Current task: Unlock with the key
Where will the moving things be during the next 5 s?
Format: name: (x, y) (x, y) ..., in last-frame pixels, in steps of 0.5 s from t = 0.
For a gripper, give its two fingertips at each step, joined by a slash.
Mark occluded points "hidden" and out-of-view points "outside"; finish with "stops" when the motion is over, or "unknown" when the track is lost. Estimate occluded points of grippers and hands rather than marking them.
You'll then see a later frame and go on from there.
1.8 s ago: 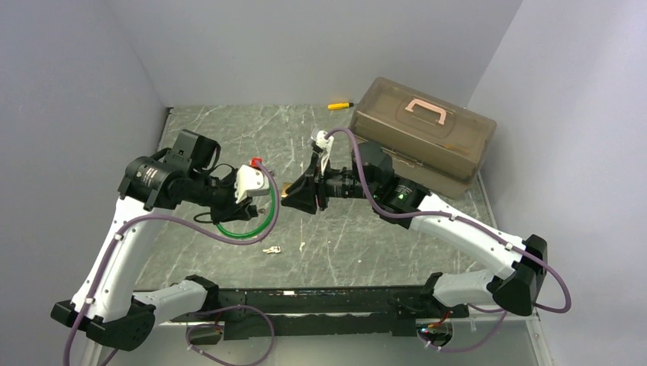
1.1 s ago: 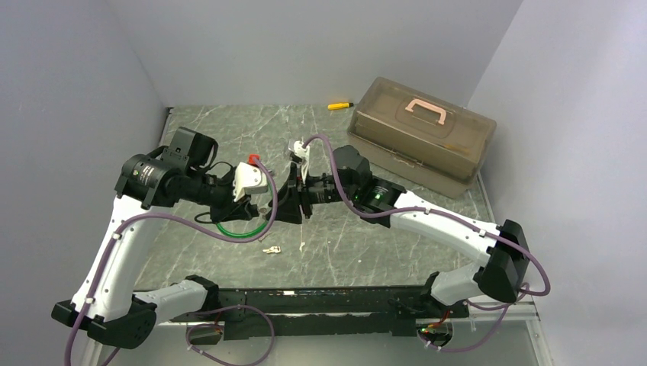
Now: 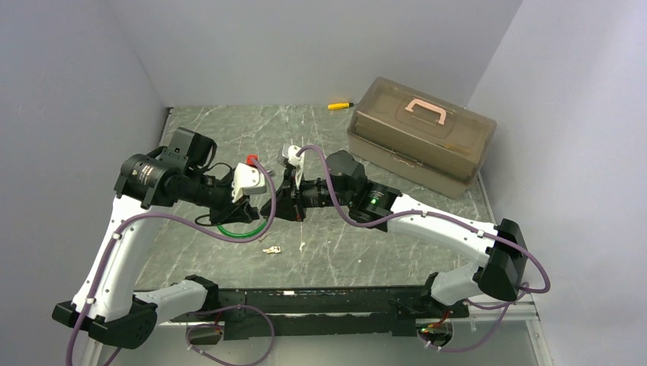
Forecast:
robot's right gripper: (261, 211)/(261, 209) (261, 213)/(262, 212) (263, 212)/(263, 211) (266, 210)/(266, 210) (270, 210)/(270, 210) (265, 215)/(265, 215) (266, 216)/(266, 216) (275, 216)/(275, 216) (272, 217)/(272, 217) (269, 217)/(269, 216) (267, 216)/(267, 216)

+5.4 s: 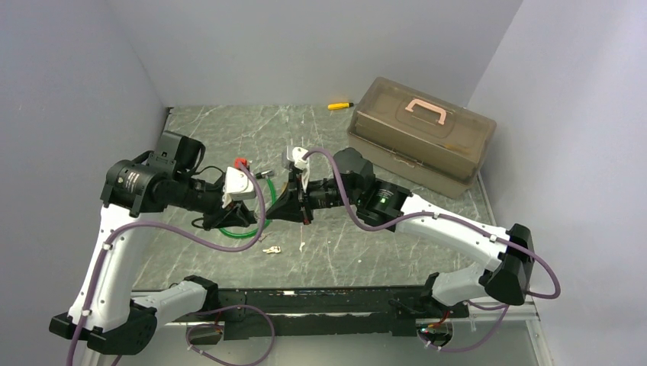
small silver keys on a ring: (262, 220) (265, 229) (271, 231) (272, 232) hidden hidden hidden hidden hidden hidden (279, 251)
robot's left gripper: (252, 218)/(252, 223) (258, 226)/(257, 231) (260, 231)/(260, 235) (262, 223)/(261, 228) (263, 231)/(262, 235) (258, 237)/(258, 242) (257, 237)/(257, 241) (257, 236)/(256, 241) (257, 235)/(256, 240) (257, 241)/(256, 245) (267, 246)/(265, 251)
robot's right gripper: (264, 216)/(264, 216) (263, 232)/(263, 232) (277, 224)/(277, 224) (276, 234)/(276, 234) (310, 242)/(310, 242) (310, 244)/(310, 243) (307, 242)/(309, 240) (306, 242)/(308, 239) (307, 240)/(307, 240) (307, 248)/(307, 248) (293, 251)/(293, 251)

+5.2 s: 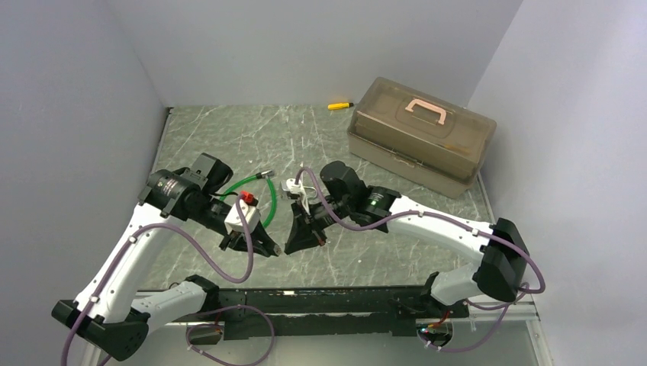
small silver keys on a ring: (279, 251) (279, 248) (279, 246) (277, 244) (272, 243) (270, 243) (275, 242) (280, 241) (282, 235) (281, 237) (278, 238)
robot's left gripper: (273, 249)/(271, 254) (276, 250)/(273, 255) (275, 242)/(273, 246) (273, 240)/(270, 245) (272, 240)/(270, 245) (270, 241)/(268, 246) (270, 239)/(268, 245) (267, 235)/(266, 240) (268, 234)/(267, 239) (265, 245)/(264, 249) (266, 246)/(265, 250)
robot's right gripper: (285, 251)/(285, 251) (281, 255)/(281, 255) (279, 261)/(279, 261) (274, 261)/(274, 261) (273, 256)/(273, 256) (275, 251)/(275, 251) (278, 241)/(278, 241) (282, 233)/(282, 233) stops

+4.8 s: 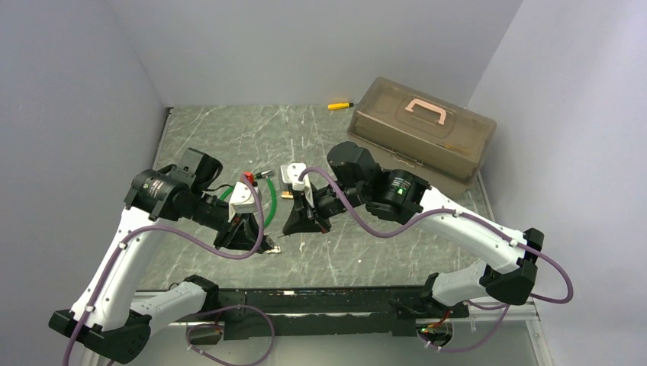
small silver keys on a ring: (280, 238) (277, 238) (275, 238) (274, 239) (274, 241) (271, 242) (271, 245) (274, 255) (285, 284) (286, 288) (286, 290)
robot's left gripper: (265, 246)/(264, 250) (266, 246)/(265, 250) (266, 245)/(265, 249) (265, 244)/(264, 248) (265, 244)/(264, 248) (263, 245)/(262, 250) (264, 244)/(263, 248) (263, 240)/(262, 244) (262, 239)/(262, 243) (250, 230)/(251, 233) (246, 229)/(247, 232)
robot's right gripper: (283, 232)/(283, 232) (278, 232)/(278, 232) (277, 233)/(277, 233) (277, 234)/(277, 234) (276, 235)/(276, 235) (274, 239)/(274, 239) (268, 239)/(268, 239) (265, 244)/(265, 244) (277, 232)/(277, 232) (297, 274)/(299, 264) (290, 288)/(291, 277)

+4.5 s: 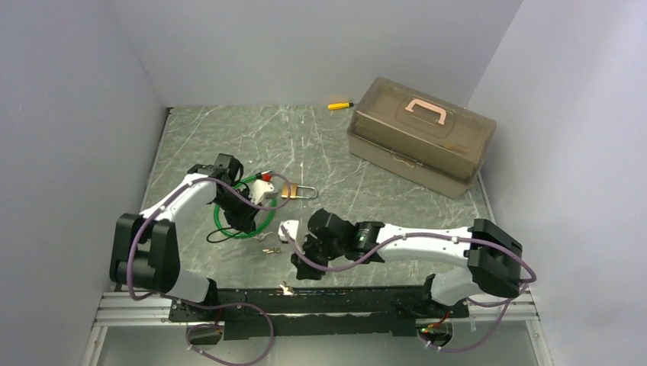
small silver keys on a ring: (272, 250) hidden (272, 250) hidden (272, 250) (272, 250) (272, 250) (272, 250) (273, 249) (283, 237) (279, 218)
robot's left gripper: (249, 229)/(250, 232) (244, 230)/(246, 232) (242, 229)/(246, 236) (240, 219)/(245, 230) (241, 222)/(246, 233) (239, 220)/(245, 228) (246, 221)/(246, 221) (241, 228)/(242, 229) (235, 220)/(239, 226) (245, 215)/(248, 225) (259, 219)/(260, 235)
robot's right gripper: (298, 277)/(299, 266) (290, 291)/(290, 279) (285, 291)/(285, 284) (287, 278)/(287, 278) (295, 262)/(297, 255) (302, 235)/(307, 227) (292, 241)/(298, 230) (272, 250)/(278, 238) (273, 244)/(274, 241) (282, 232)/(283, 232) (278, 213)/(278, 213)

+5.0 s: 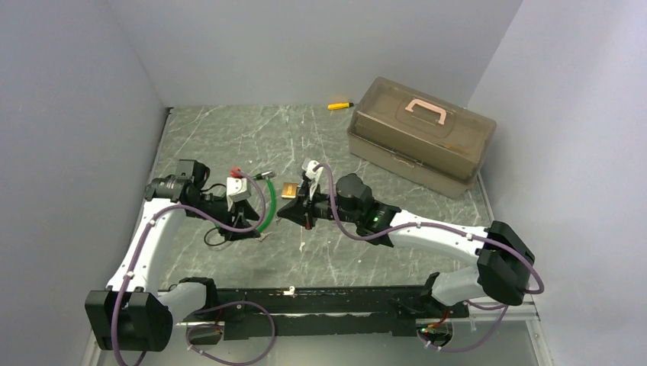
small silver keys on a ring: (278, 217) (274, 216) (269, 215) (268, 216) (269, 220) (259, 218) (246, 211) (249, 214) (251, 216) (252, 217) (263, 213)
robot's left gripper: (260, 219)/(260, 235) (271, 219)/(270, 239) (273, 224)/(272, 228) (271, 227)/(271, 227) (267, 228)/(267, 228) (258, 216)/(258, 216) (237, 205)/(237, 205) (242, 203)/(242, 203) (245, 203)/(245, 203) (245, 202)/(245, 202) (244, 195)/(242, 197)
robot's right gripper: (277, 213)/(277, 213) (270, 211)/(270, 211) (267, 209)/(267, 209) (269, 211)/(269, 211) (272, 214)/(272, 214) (272, 222)/(273, 215) (274, 192)/(275, 182) (256, 210)/(254, 204) (251, 212)/(249, 210) stops

